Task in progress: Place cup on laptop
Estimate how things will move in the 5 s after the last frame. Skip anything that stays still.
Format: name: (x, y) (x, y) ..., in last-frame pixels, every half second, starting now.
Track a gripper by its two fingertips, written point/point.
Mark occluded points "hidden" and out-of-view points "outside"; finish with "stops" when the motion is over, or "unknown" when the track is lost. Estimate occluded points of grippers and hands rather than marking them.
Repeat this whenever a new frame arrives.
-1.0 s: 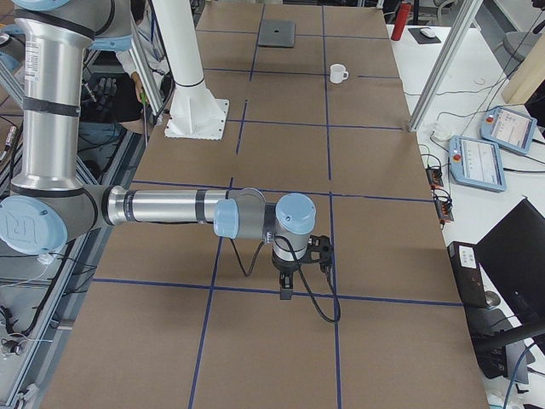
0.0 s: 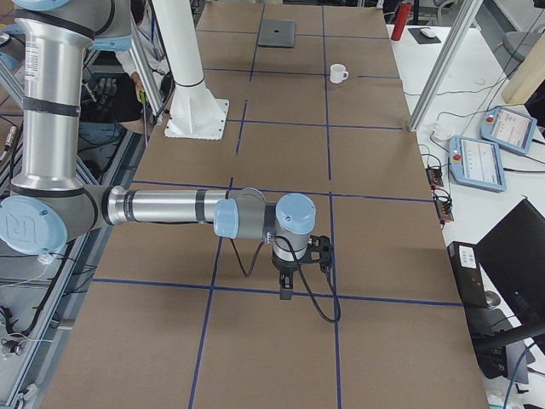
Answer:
white mug: (338, 73) (338, 73) (338, 73) (338, 73) (338, 73) (338, 72) (340, 57) (342, 41) (328, 27) (304, 15) (291, 14)
robot's left gripper: outside outside/(312, 2) (339, 25)/(333, 31) (354, 49)/(350, 56) (351, 69)/(347, 77) (346, 75)/(343, 82) (345, 78)/(345, 80) (353, 54)/(353, 55) (340, 24)/(340, 25) (310, 16)/(310, 18) (293, 17)/(292, 18)

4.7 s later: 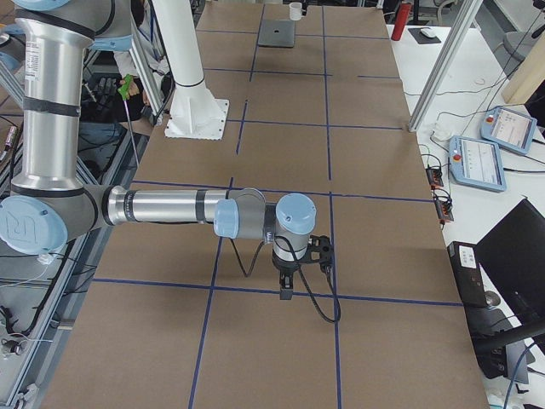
white mug: (296, 11) (289, 16) (282, 20) (278, 23) stops
robot's left gripper: (303, 17)/(302, 18) (290, 17)/(289, 18) (287, 22)/(286, 23) (284, 28)/(284, 29) (284, 27)/(283, 30) (286, 22)/(283, 28) (287, 13)/(284, 18) outside stops

